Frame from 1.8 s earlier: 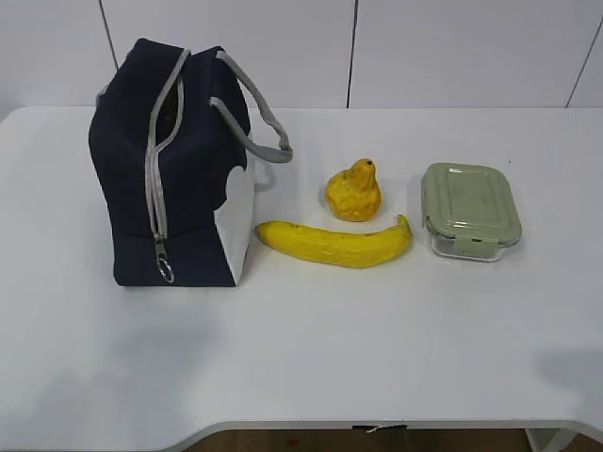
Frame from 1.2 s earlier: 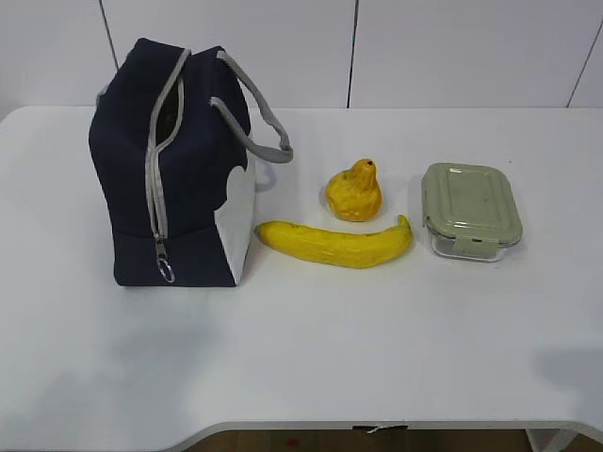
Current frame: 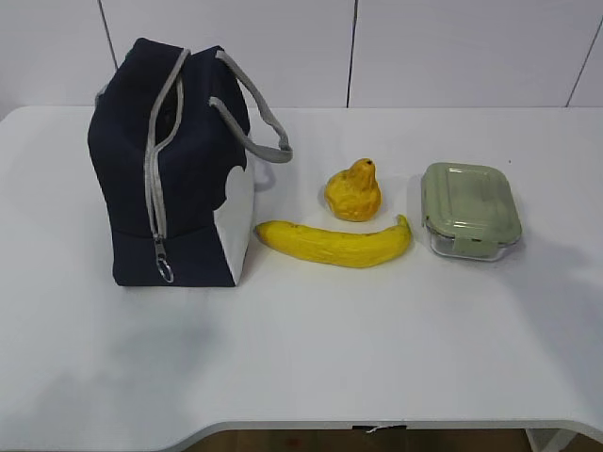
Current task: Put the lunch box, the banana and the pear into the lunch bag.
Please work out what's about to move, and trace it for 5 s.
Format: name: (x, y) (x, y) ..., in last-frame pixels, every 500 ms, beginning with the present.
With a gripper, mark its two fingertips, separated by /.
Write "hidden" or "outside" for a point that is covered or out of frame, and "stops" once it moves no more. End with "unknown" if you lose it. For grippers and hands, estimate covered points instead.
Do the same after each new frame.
robot's right gripper: outside (601, 131)/outside (533, 139)/(569, 145) (520, 144)/(572, 155) (524, 143)/(558, 167) (521, 179)/(548, 204) (510, 180)/(534, 203) (510, 180)/(533, 204) (512, 178)/(536, 203) (506, 175)/(528, 199) (501, 187)/(523, 211)

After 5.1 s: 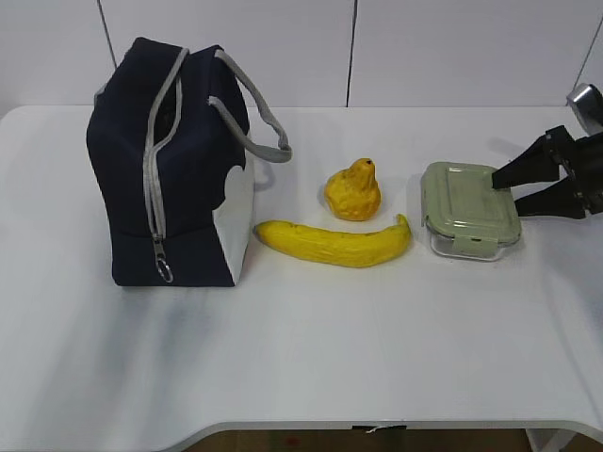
green-lidded lunch box: (470, 210) (470, 210) (469, 210) (465, 210) (466, 209) (469, 204) (478, 174) (484, 158) stops
robot's left gripper: outside outside outside outside outside outside outside outside (45, 52)/(76, 33) (114, 75)/(146, 61) (129, 84)/(141, 80)
robot's right gripper: (499, 186)/(520, 210) (489, 191)/(509, 216) (484, 193)/(499, 212) (485, 193)/(498, 210) (485, 193)/(498, 210) (486, 189)/(499, 208) (499, 152)/(514, 172) (506, 131)/(522, 153) stops

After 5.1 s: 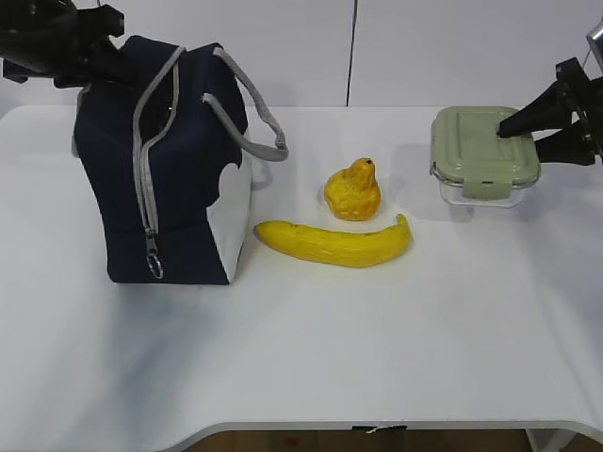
navy lunch bag: (168, 165) (170, 167) (173, 162) (184, 160) (207, 160) (202, 156) (200, 152) (188, 151) (201, 152) (213, 154) (216, 152)
green-lidded lunch box: (485, 155) (485, 139) (448, 88) (388, 64) (300, 76) (269, 102) (233, 121) (210, 157) (217, 168) (223, 179) (221, 187)
yellow banana: (335, 246) (335, 246) (335, 246) (335, 246) (335, 246) (335, 246) (335, 246) (336, 246) (336, 246) (337, 247) (350, 249)
robot's left gripper: (132, 83)/(138, 80) (140, 84)/(140, 84) (158, 69)/(158, 69) (172, 60)/(172, 60) (199, 52)/(199, 52) (206, 49)/(206, 49) (208, 43)/(208, 43) (209, 43)/(209, 43) (210, 38)/(210, 38) (210, 37)/(210, 37) (190, 35)/(190, 35)
robot's right gripper: (505, 133)/(520, 155) (509, 116)/(525, 140) (512, 62)/(529, 91) outside/(403, 30) (303, 27)/(327, 60) (291, 74)/(315, 98) (232, 89)/(259, 111) (203, 118)/(231, 136) (195, 96)/(222, 117) (192, 100)/(221, 122) (181, 96)/(214, 122)

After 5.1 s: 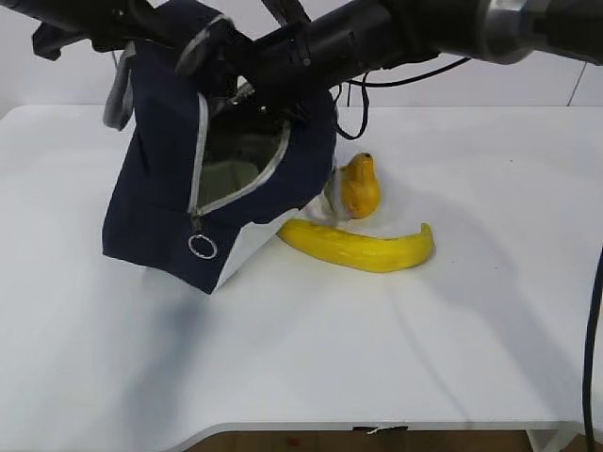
navy lunch bag: (215, 151) (182, 155) (170, 160) (163, 165) (164, 165) (166, 164) (167, 164) stops
green-lidded lunch box: (219, 188) (181, 206) (166, 213) (160, 217) (161, 217) (162, 217) stops
robot's left gripper: (174, 39)/(174, 39) (139, 61)/(139, 61) (124, 69)/(124, 69) (122, 78)/(122, 78) (125, 78)/(125, 78) (128, 77)/(128, 77) (129, 77)/(129, 77) (130, 76)/(130, 76) (130, 75)/(130, 75) stops
robot's right gripper: (180, 98)/(213, 124) (220, 64)/(253, 77) (314, 29)/(353, 27) (359, 75)/(397, 66) (394, 166)/(425, 151) (422, 211)/(452, 191) (429, 223)/(440, 193) (390, 249)/(395, 217) (371, 263)/(374, 229) (361, 278)/(365, 244) (360, 270)/(363, 248)

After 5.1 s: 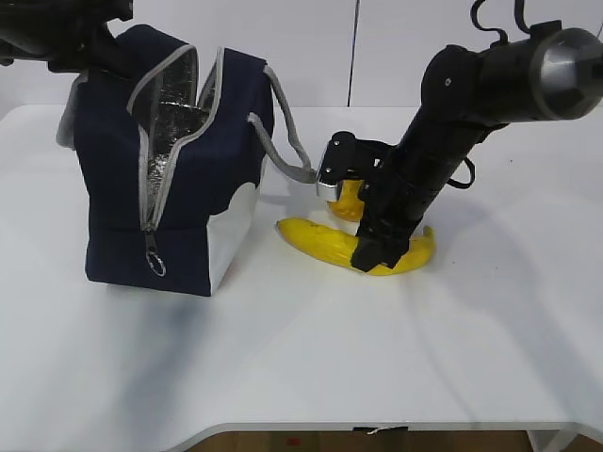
navy lunch bag: (171, 162) (172, 162) (173, 161) (175, 159) (179, 157) (181, 156) (183, 156) (186, 155) (192, 152) stops
green-lidded lunch box: (166, 215) (166, 215) (167, 213) (170, 210) (175, 206) (176, 205) (177, 205) (181, 202) (186, 197) stops
yellow banana: (357, 250) (361, 253) (389, 204) (402, 158) (372, 123) (325, 90) (291, 59) (245, 59) (211, 91) (192, 91) (191, 71)
robot's left gripper: (132, 71)/(132, 71) (132, 70)/(132, 70) (132, 70)/(132, 70) (140, 65)/(140, 65) (144, 63)/(144, 63) (145, 62)/(145, 62) (146, 62)/(146, 62) (149, 55)/(149, 55) (151, 52)/(151, 52) stops
robot's right gripper: (360, 269)/(362, 249) (364, 271)/(365, 253) (401, 229)/(398, 209) (418, 171)/(420, 150) (379, 142)/(385, 123) (317, 112)/(327, 99) outside/(285, 11) outside/(251, 17) (194, 46)/(215, 72) (182, 27)/(198, 57) (180, 22)/(201, 47)

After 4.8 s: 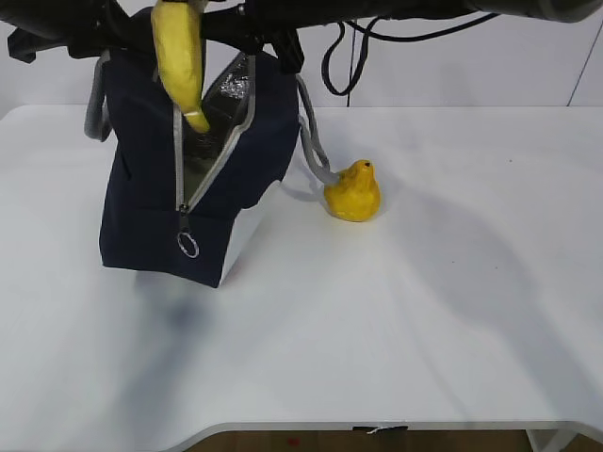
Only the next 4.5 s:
yellow banana: (180, 58) (214, 97) (212, 125) (205, 130) (190, 149) hidden hidden hidden hidden hidden
robot's right gripper: outside/(191, 22) (199, 70)/(222, 88) (199, 101)/(220, 119) (189, 103)/(210, 122) (165, 86)/(206, 122) (188, 46)/(229, 79) (329, 76)/(362, 81) (362, 81)/(397, 80) (374, 120)/(409, 119) (365, 157)/(398, 155)

